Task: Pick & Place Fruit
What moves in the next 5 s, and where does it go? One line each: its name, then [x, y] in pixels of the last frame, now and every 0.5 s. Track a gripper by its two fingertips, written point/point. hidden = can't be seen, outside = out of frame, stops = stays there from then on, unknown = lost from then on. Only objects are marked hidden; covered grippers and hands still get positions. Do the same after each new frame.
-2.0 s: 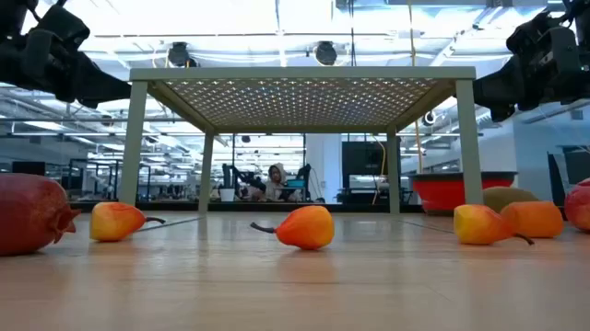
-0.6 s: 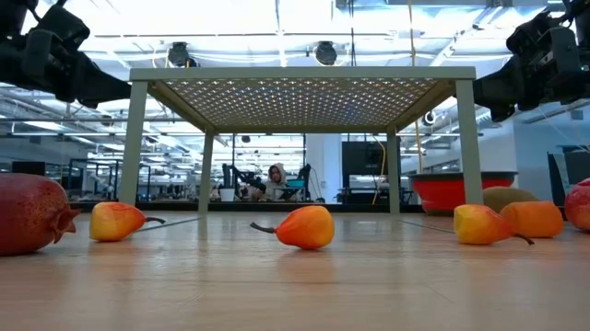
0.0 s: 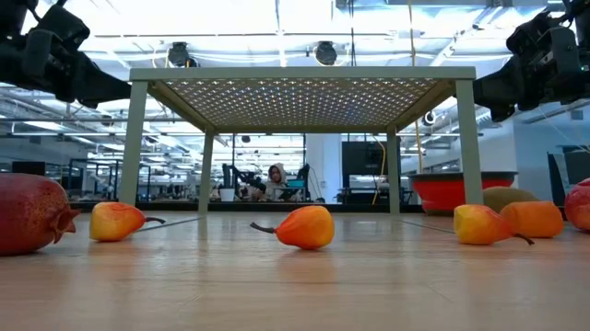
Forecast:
robot's left gripper: [139, 91]/[139, 90] [139, 91]/[139, 90] [139, 91]/[139, 90] [142, 77]/[141, 76] [143, 66]/[142, 65] stops
robot's right gripper: [454, 107]/[454, 107] [454, 107]/[454, 107] [453, 104]/[453, 104] [452, 57]/[452, 57] [456, 38]/[456, 38] [447, 43]/[447, 44] [444, 73]/[444, 73] [499, 131]/[499, 131] [502, 147]/[496, 144] [503, 156]/[492, 151] [504, 183]/[492, 176]

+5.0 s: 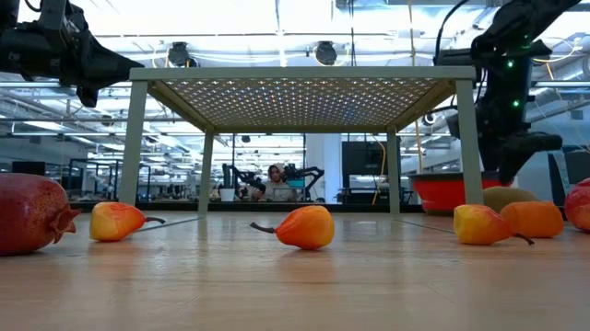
red and gray collapsible bowl: [463, 192] [474, 192] [471, 184] [430, 137] [386, 83] [359, 77] [333, 71] [319, 65] stops
robot's left gripper: [143, 68]/[143, 66] [144, 71]/[144, 69] [144, 59]/[144, 57] [135, 20]/[135, 17] [145, 31]/[145, 28] [174, 1]/outside outside outside outside [261, 10]/[284, 11] [266, 25]/[292, 20]
robot's right gripper: [504, 183]/[492, 176] [507, 188]/[505, 187] [493, 175]/[492, 174] [451, 128]/[450, 127] [411, 74]/[410, 73] [360, 64]/[359, 63] [353, 68]/[352, 67] [354, 68]/[353, 67] [356, 67]/[355, 66] [356, 67]/[355, 66] [353, 63]/[352, 62]

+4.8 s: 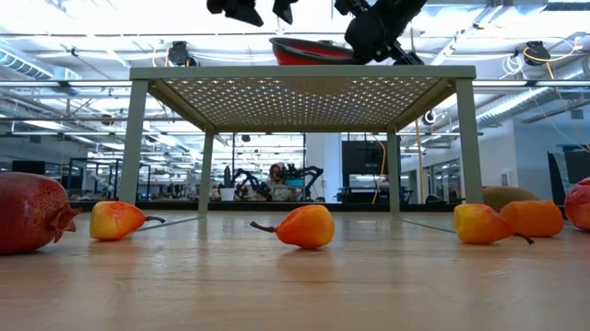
red and gray collapsible bowl: [318, 63] [316, 60] [314, 56] [308, 48] [308, 45] [307, 48] [302, 56] [288, 73] [282, 77] [279, 55] [278, 39]
robot's left gripper: [263, 21]/[290, 18] [269, 27]/[290, 23] [261, 31]/[282, 28] [269, 44]/[289, 36] [279, 40]/[281, 39] [280, 43]/[281, 42] [270, 51]/[271, 50] [258, 65]/[259, 65] [263, 81]/[264, 81] [257, 62]/[258, 61] [255, 59]/[256, 58]
robot's right gripper: [355, 65]/[354, 64] [353, 60]/[352, 59] [355, 58]/[354, 57] [350, 51]/[349, 50] [350, 51]/[349, 50] [352, 55]/[346, 46] [351, 52]/[342, 35] [355, 43]/[348, 24] [363, 37]/[364, 20] [378, 54]/[378, 45] [396, 65]/[395, 65]

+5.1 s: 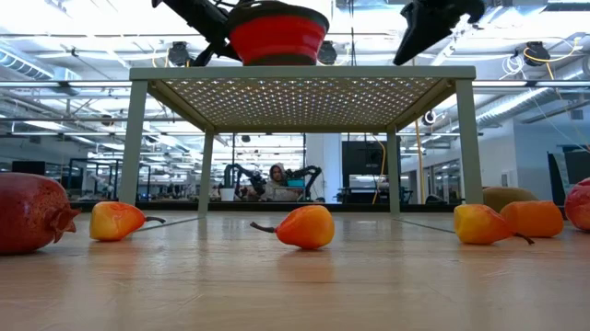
red and gray collapsible bowl: [278, 36] [282, 30] [286, 25] [286, 24] [287, 23] [287, 22] [289, 21] hidden hidden hidden hidden
robot's left gripper: [255, 60]/[256, 59] [259, 57]/[260, 56] [263, 53]/[263, 52] [263, 53]/[263, 52] [263, 53]/[264, 52] [263, 52]/[264, 51] [264, 52]/[265, 51] [286, 2]/[286, 1] outside outside outside
robot's right gripper: [398, 63]/[398, 63] [422, 70]/[422, 70] [446, 76]/[446, 76] [464, 61]/[464, 61] [473, 65]/[473, 65] [470, 73]/[470, 73] [479, 69]/[479, 69] stops

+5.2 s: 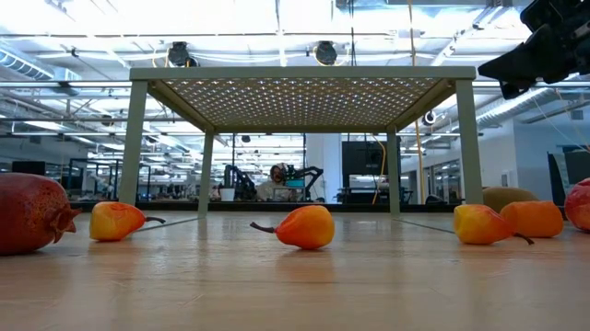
red and gray collapsible bowl: hidden hidden [313, 0] [298, 4] [283, 9] [268, 13] [261, 4] [266, 6] [263, 16] [257, 21] [253, 22]
robot's left gripper: outside outside outside [263, 25]/[264, 24] [250, 31]/[250, 30] [247, 35]/[248, 34] [247, 23]/[248, 22] [256, 35]/[256, 34] [251, 47]/[252, 46] [254, 53]/[254, 52] [250, 53]/[250, 52]

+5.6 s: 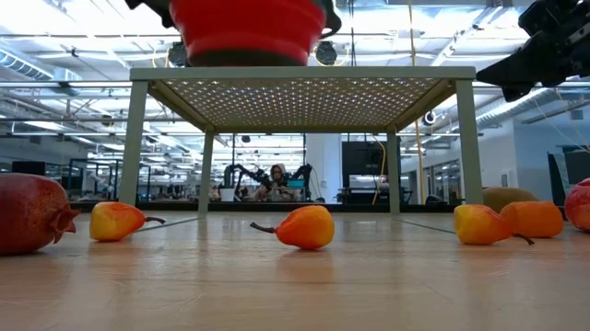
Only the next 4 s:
red and gray collapsible bowl: [247, 24] [247, 19] [252, 22] [249, 33] [243, 42] [243, 41] [244, 41] [238, 42] [237, 42]
robot's left gripper: [247, 63]/[247, 62] [244, 65]/[244, 64] [248, 67]/[249, 66] [244, 75]/[244, 74] [243, 77]/[245, 73] [243, 81]/[245, 76] [242, 87]/[248, 73] [240, 91]/[250, 72] [223, 48]/[232, 23]

